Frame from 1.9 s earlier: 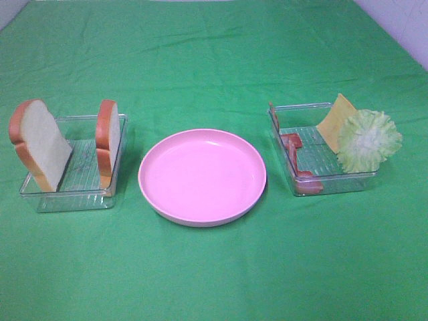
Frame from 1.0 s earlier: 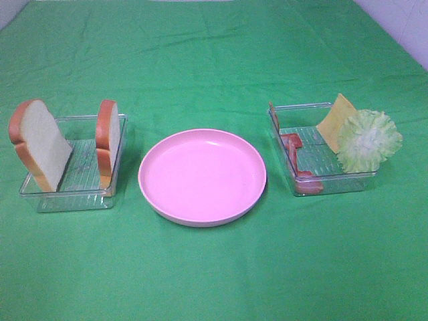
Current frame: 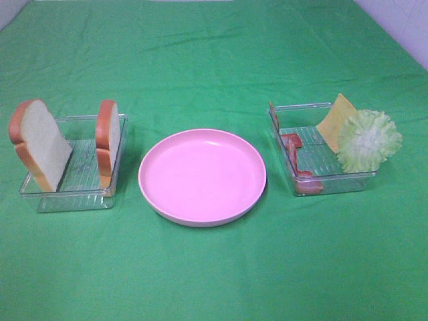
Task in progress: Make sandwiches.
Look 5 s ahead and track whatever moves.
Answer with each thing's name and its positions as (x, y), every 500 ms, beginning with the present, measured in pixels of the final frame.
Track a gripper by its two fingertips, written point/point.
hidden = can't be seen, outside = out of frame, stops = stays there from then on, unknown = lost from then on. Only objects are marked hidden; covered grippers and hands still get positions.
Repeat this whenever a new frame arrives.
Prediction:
white bread slice: (108, 144) (108, 144) (108, 144) (108, 144) (108, 144) (108, 144) (108, 144) (104, 146) (103, 134) (129, 106) (181, 117)
left gripper: outside outside outside outside (12, 84)/(74, 75) (59, 123)/(117, 119) (78, 136)/(129, 132) (85, 129)/(117, 130) (88, 108)/(109, 114) (105, 78)/(130, 83) (153, 99)/(175, 96)

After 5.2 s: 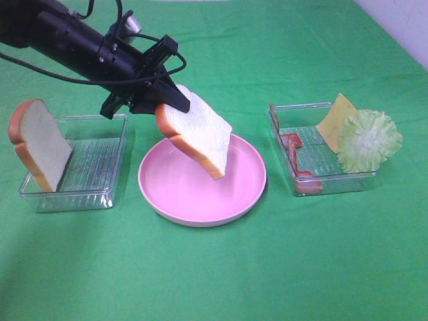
white bread slice: (195, 131) (207, 157) (204, 165) (201, 171) (199, 176) stops
left gripper: (168, 116)/(188, 112) (180, 144)/(199, 139) (172, 143)/(198, 134) (163, 139)/(197, 127) (141, 121)/(185, 106) (64, 74)/(123, 65) outside outside outside outside outside

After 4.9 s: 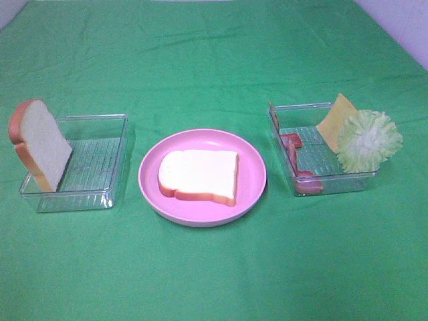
green lettuce leaf: (368, 141) (368, 141) (368, 141) (368, 141) (369, 142) (374, 131) (380, 114) (380, 82) (295, 91) (181, 121) (147, 141)
right gripper: outside outside (380, 106)/(423, 113) (373, 109)/(414, 119) (361, 131)/(403, 139) (366, 121)/(397, 126) (377, 106)/(392, 110) (378, 77)/(382, 79) (293, 85)/(297, 88) (177, 115)/(181, 119) (144, 135)/(147, 139)

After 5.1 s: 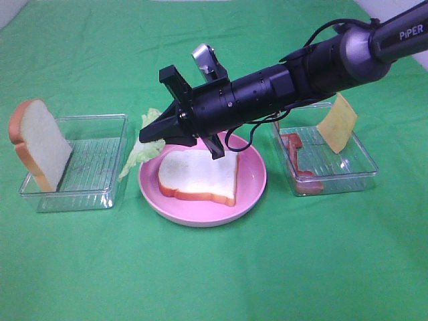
green lettuce leaf: (143, 144) (169, 167) (181, 174) (191, 179) stops
bacon strip: (300, 171) (300, 171) (300, 171) (300, 171) (300, 171) (300, 171) (300, 171) (300, 171) (300, 170) (301, 169) (307, 163)
right gripper: (140, 138)/(143, 142) (173, 157)/(177, 161) (177, 161)/(200, 166) (179, 162)/(221, 169) (207, 132)/(248, 138) (259, 91)/(305, 95) (298, 101)/(342, 104) (281, 133)/(320, 133) (278, 148)/(309, 148) (290, 152)/(300, 152) (301, 147)/(305, 147)

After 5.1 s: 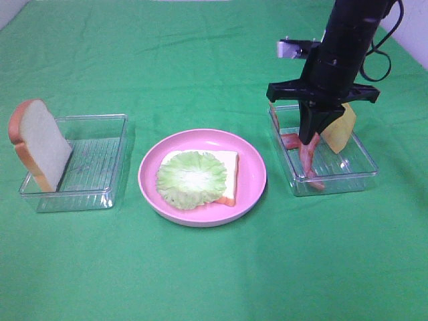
bacon strip: (309, 160) (300, 116) (227, 137) (164, 132) (132, 139) (148, 163) (169, 169) (189, 174) (203, 179) stops
right gripper: (304, 144)/(308, 144) (296, 98)/(301, 99) (227, 118)/(231, 122) (165, 110)/(168, 114) (133, 115)/(135, 119) (145, 139)/(149, 143) (164, 145)/(181, 150) (182, 151)/(212, 157) (203, 150)/(243, 155) (229, 130)/(271, 126) (256, 101)/(301, 95)

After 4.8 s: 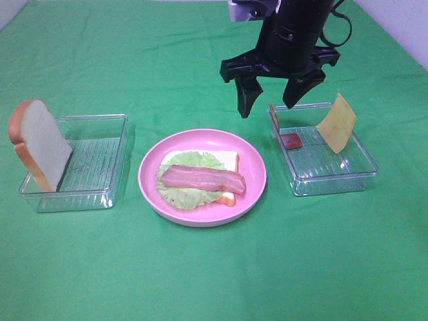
bacon strip: (282, 130) (282, 130) (282, 130) (282, 130) (282, 130) (282, 131) (282, 131) (275, 98) (249, 69) (211, 107) (193, 114)
right gripper: (244, 118)/(288, 108) (270, 79)/(316, 78) (254, 104)/(296, 104) (256, 113)/(289, 112) (257, 121)/(282, 120) (264, 123)/(279, 123) (274, 121)/(278, 121) (278, 83)/(283, 84) (254, 49)/(259, 53) (215, 87)/(220, 92) (193, 96)/(197, 101)

